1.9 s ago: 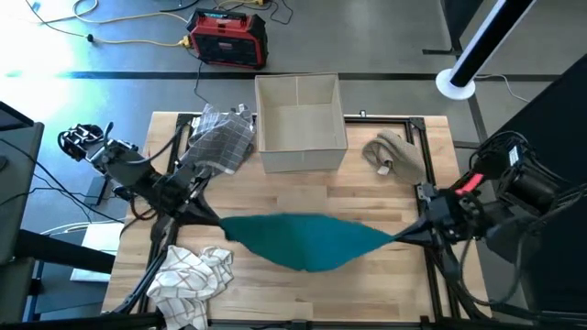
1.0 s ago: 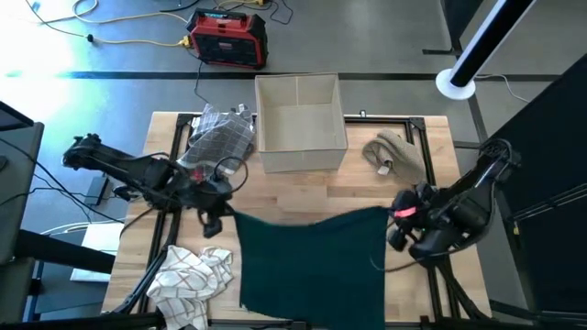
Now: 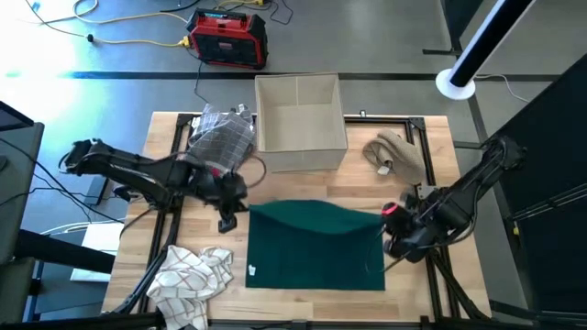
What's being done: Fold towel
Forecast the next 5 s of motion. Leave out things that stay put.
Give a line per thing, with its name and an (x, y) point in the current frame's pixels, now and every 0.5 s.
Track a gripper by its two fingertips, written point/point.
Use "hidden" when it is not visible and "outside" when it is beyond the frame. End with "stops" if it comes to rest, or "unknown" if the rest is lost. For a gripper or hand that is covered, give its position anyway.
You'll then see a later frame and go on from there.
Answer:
dark teal towel: (316, 247) (315, 251) (315, 256) (315, 256) (315, 256) (315, 256) (315, 256) (317, 256) (319, 257) (310, 253) (298, 250)
left gripper: (249, 207)/(249, 210) (249, 244)/(248, 247) (249, 262)/(248, 265) (249, 266)/(247, 268) (250, 262)/(245, 266) (251, 253)/(244, 262) (252, 253)/(245, 263) (252, 254)/(247, 262) (255, 249)/(252, 254) (263, 246)/(261, 249) (267, 246)/(265, 249)
right gripper: (382, 216)/(382, 219) (381, 251)/(382, 254) (382, 265)/(383, 268) (381, 269)/(384, 274) (376, 263)/(382, 272) (369, 250)/(376, 263) (365, 251)/(373, 265) (364, 250)/(371, 264) (360, 251)/(365, 259) (331, 242)/(332, 246) (284, 238)/(285, 241)

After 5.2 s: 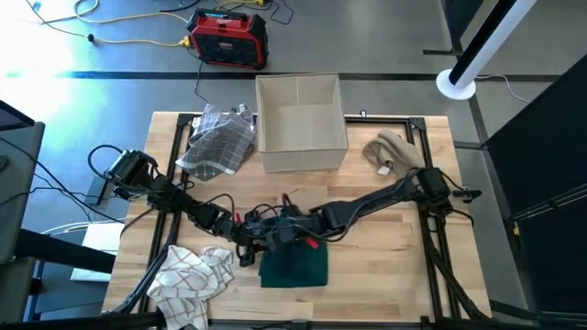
left gripper: (267, 246)/(265, 249) (265, 245)/(263, 249) (263, 245)/(261, 249) (259, 251)/(258, 255) (262, 254)/(260, 258) (262, 255)/(260, 258) (261, 255)/(260, 258) (261, 254)/(260, 258) (257, 253)/(253, 261) (258, 242)/(254, 251) (267, 229)/(263, 237)
right gripper: (265, 239)/(266, 243) (269, 241)/(271, 249) (273, 243)/(277, 255) (287, 247)/(291, 262) (288, 249)/(293, 262) (285, 253)/(289, 262) (276, 253)/(280, 262) (273, 252)/(276, 261) (282, 258)/(286, 266) (297, 253)/(300, 261) (307, 245)/(309, 252)

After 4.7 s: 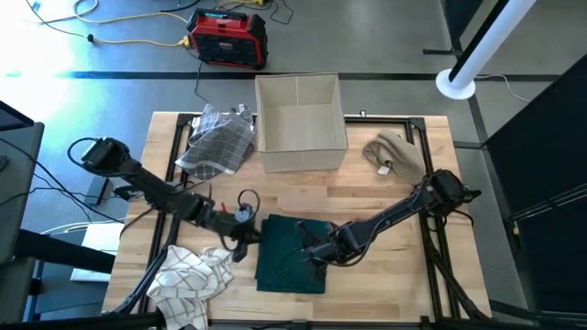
dark teal towel: (293, 255) (293, 254) (299, 254) (303, 254) (303, 254) (327, 265) (357, 275) (384, 272) (392, 270) (395, 278) (397, 283)
left gripper: (262, 234)/(258, 243) (270, 227)/(267, 233) (275, 223)/(272, 229) (261, 228)/(258, 235) (245, 237)/(241, 243) (241, 235)/(238, 242) (238, 234)/(235, 241) (238, 234)/(235, 241) (239, 233)/(236, 239) (240, 231)/(237, 238) (243, 232)/(241, 237)
right gripper: (301, 249)/(304, 257) (311, 243)/(313, 249) (322, 239)/(324, 245) (324, 241)/(326, 246) (311, 234)/(313, 238) (329, 242)/(331, 246) (354, 248)/(355, 253) (381, 251)/(383, 255) (382, 259)/(384, 264) (382, 283)/(385, 288) (387, 269)/(391, 276)

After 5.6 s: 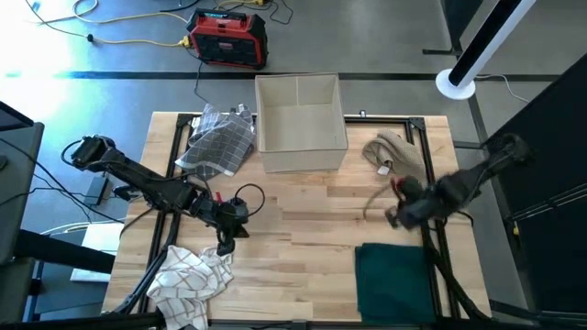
beige waffle cloth: (395, 157) (395, 157) (395, 157) (395, 156) (395, 154) (379, 173) (317, 218) (310, 220) (311, 220) (320, 218) (320, 218)
beige fabric storage box: (301, 123) (299, 123) (292, 124) stops
left gripper: (249, 233)/(248, 237) (255, 223)/(253, 228) (256, 222)/(255, 227) (257, 222)/(255, 227) (256, 224)/(254, 228) (258, 221)/(256, 226) (260, 216)/(259, 221) stops
right gripper: (390, 214)/(395, 225) (375, 157)/(380, 172) (373, 150)/(379, 162) (375, 149)/(379, 155) (388, 146)/(391, 150) (383, 160)/(384, 163) (326, 192)/(328, 196) (329, 199)/(330, 203) (336, 201)/(338, 206) (348, 197)/(353, 207) (348, 224)/(354, 236)

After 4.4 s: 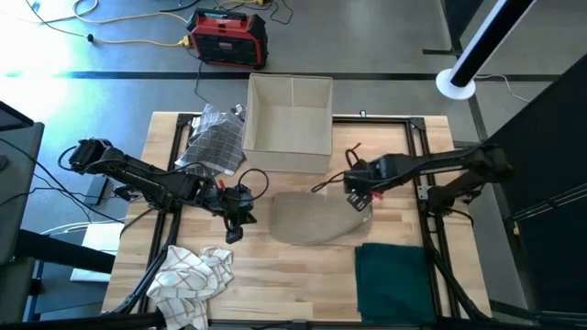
beige waffle cloth: (320, 218) (320, 218) (319, 223) (317, 229) (319, 226) (322, 221) (322, 222) (319, 222) (313, 215) (310, 191) (309, 191)
left gripper: (258, 219)/(256, 224) (258, 217)/(256, 221) (256, 217)/(254, 222) (253, 218)/(251, 222) (252, 219)/(250, 223) (253, 219)/(251, 224) (254, 218)/(252, 223) (255, 215)/(253, 220) (261, 211)/(259, 219) (281, 207)/(280, 222) (294, 193)/(293, 212)
right gripper: (348, 192)/(353, 202) (348, 218)/(354, 230) (343, 219)/(348, 228) (338, 214)/(341, 219) (333, 198)/(335, 202) (338, 183)/(342, 189) (346, 187)/(353, 196) (331, 193)/(336, 200) (315, 187)/(316, 191) (319, 180)/(320, 183) (313, 191)/(314, 195)

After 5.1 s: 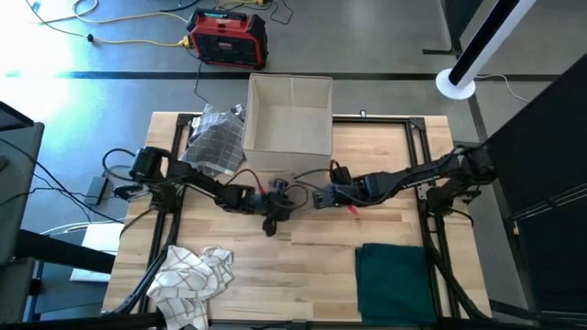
beige waffle cloth: (308, 191) (307, 191) (307, 191) (305, 194) (297, 214) (289, 237) (292, 236) (292, 236) (292, 236) (292, 237) (288, 232)
left gripper: (296, 191)/(295, 210) (299, 191)/(297, 205) (297, 190)/(296, 197) (291, 195)/(290, 199) (273, 209)/(271, 212) (249, 218)/(247, 222) (243, 213)/(241, 216) (243, 213)/(242, 217) (244, 214)/(242, 218) (244, 214)/(242, 217) (241, 200)/(239, 203)
right gripper: (312, 193)/(313, 197) (312, 195)/(313, 199) (311, 196)/(312, 200) (313, 205)/(315, 209) (317, 225)/(319, 229) (321, 227)/(324, 232) (323, 199)/(328, 206) (317, 202)/(321, 209) (311, 204)/(315, 213) (311, 206)/(314, 212) (318, 201)/(320, 205)

